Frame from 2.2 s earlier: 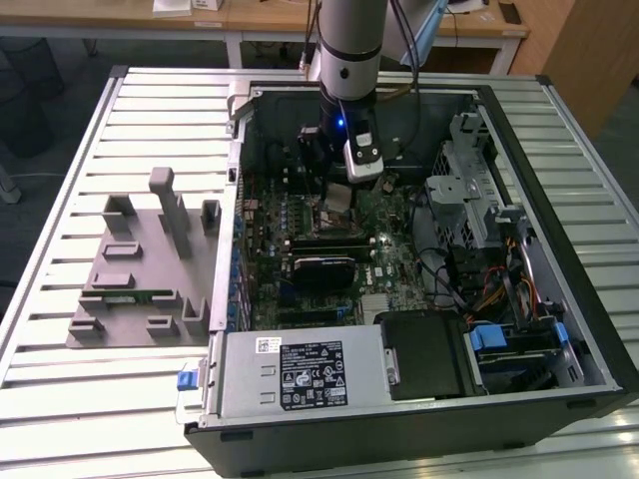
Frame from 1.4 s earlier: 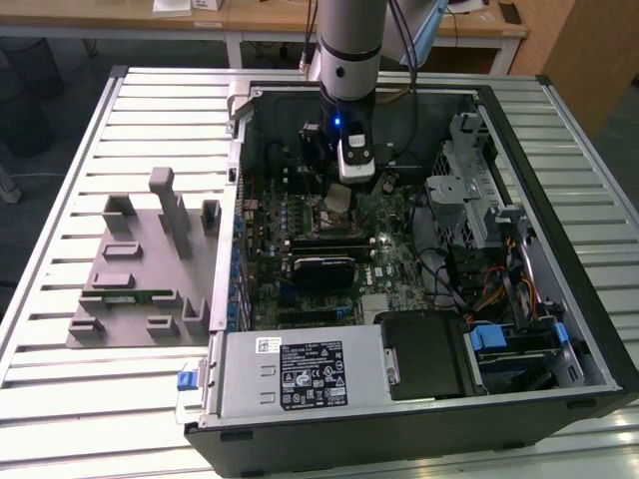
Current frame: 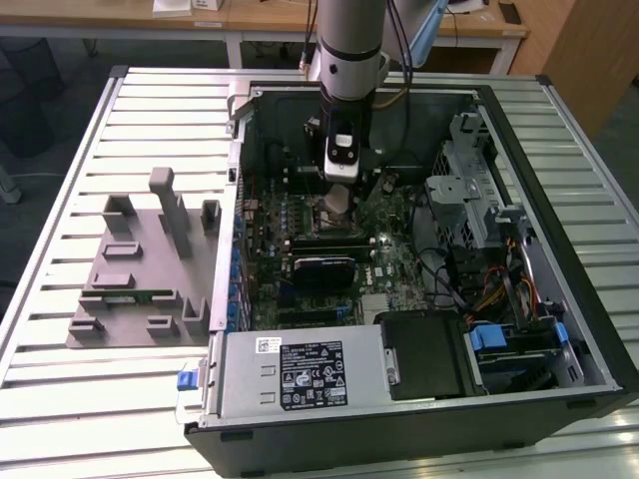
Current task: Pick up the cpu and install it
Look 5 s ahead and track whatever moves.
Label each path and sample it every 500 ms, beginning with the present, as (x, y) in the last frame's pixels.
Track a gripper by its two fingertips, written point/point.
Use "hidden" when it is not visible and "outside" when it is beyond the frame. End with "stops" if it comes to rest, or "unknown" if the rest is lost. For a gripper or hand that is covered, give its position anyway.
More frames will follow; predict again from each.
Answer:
gripper: (346, 239)/(320, 227) (345, 240)/(321, 226) (345, 241)/(322, 226) (344, 242)/(323, 226) (343, 243)/(324, 226) (342, 244)/(325, 226) (341, 245)/(327, 225) (340, 246)/(328, 225) stops

